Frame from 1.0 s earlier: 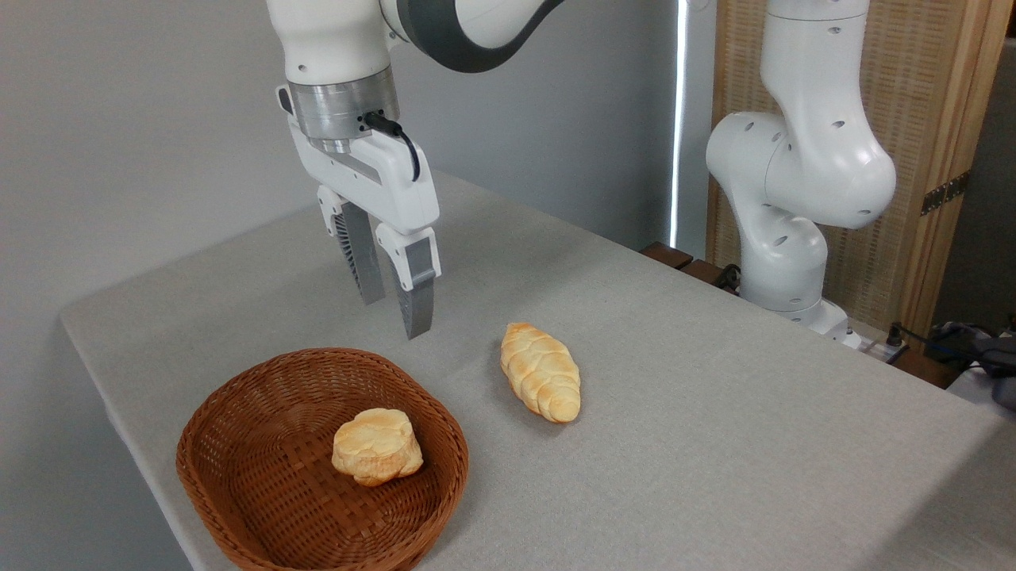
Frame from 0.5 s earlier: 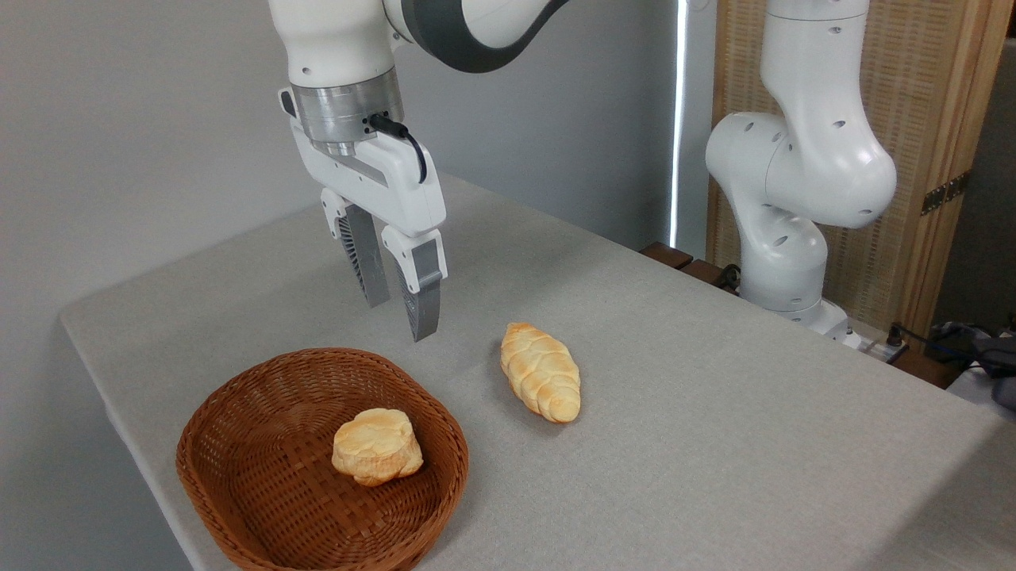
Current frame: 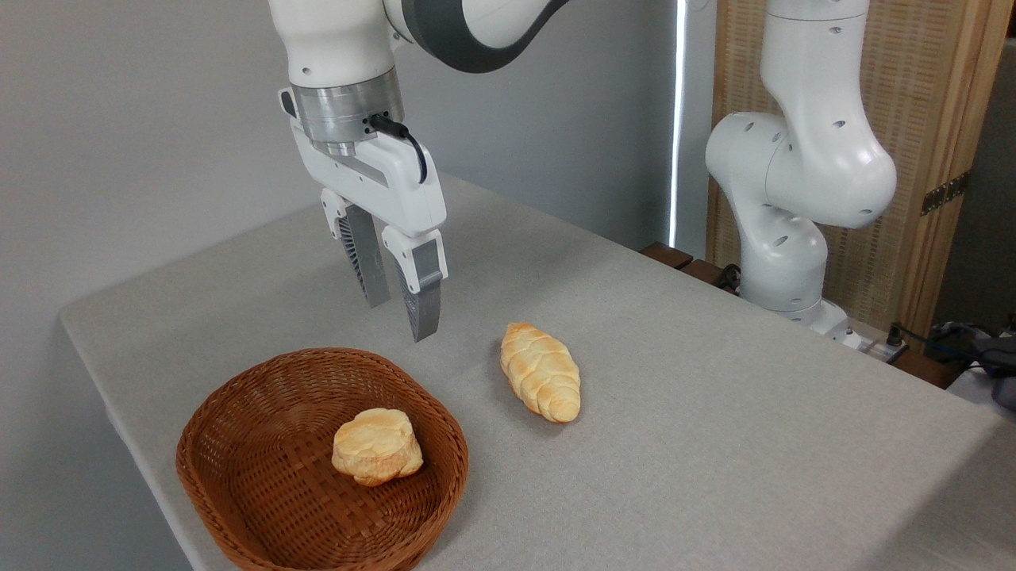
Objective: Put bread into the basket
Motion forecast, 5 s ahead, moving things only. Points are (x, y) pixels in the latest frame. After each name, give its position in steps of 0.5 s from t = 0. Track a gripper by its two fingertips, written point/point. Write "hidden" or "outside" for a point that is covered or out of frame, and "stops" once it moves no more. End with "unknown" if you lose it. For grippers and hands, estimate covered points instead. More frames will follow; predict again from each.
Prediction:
robot gripper: (379, 303)/(426, 336) (394, 303)/(441, 335) (426, 314)/(481, 339) (458, 325)/(521, 343) (481, 335)/(549, 348) (487, 343)/(559, 353) (494, 352)/(569, 357) (502, 359)/(574, 364) (506, 363)/(575, 367) (504, 363)/(563, 368) (510, 361)/(555, 367)

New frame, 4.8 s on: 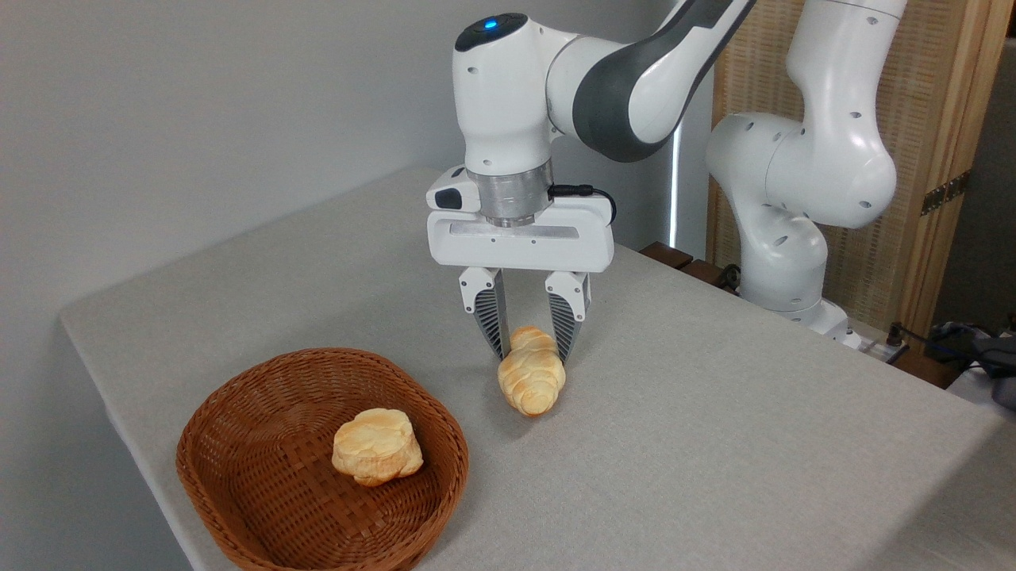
golden croissant: (532, 370) (530, 373) (506, 360) (442, 332) (366, 318) (310, 374) (298, 411) (304, 430) (308, 439) stops
robot gripper: (505, 362)/(560, 370) (518, 360)/(548, 363) (495, 344)/(525, 346) (435, 316)/(468, 322) (364, 300)/(398, 312) (310, 355)/(341, 368) (298, 390)/(327, 406) (279, 389)/(323, 416) (262, 358)/(325, 395) (300, 317)/(364, 353) (345, 301)/(405, 335)

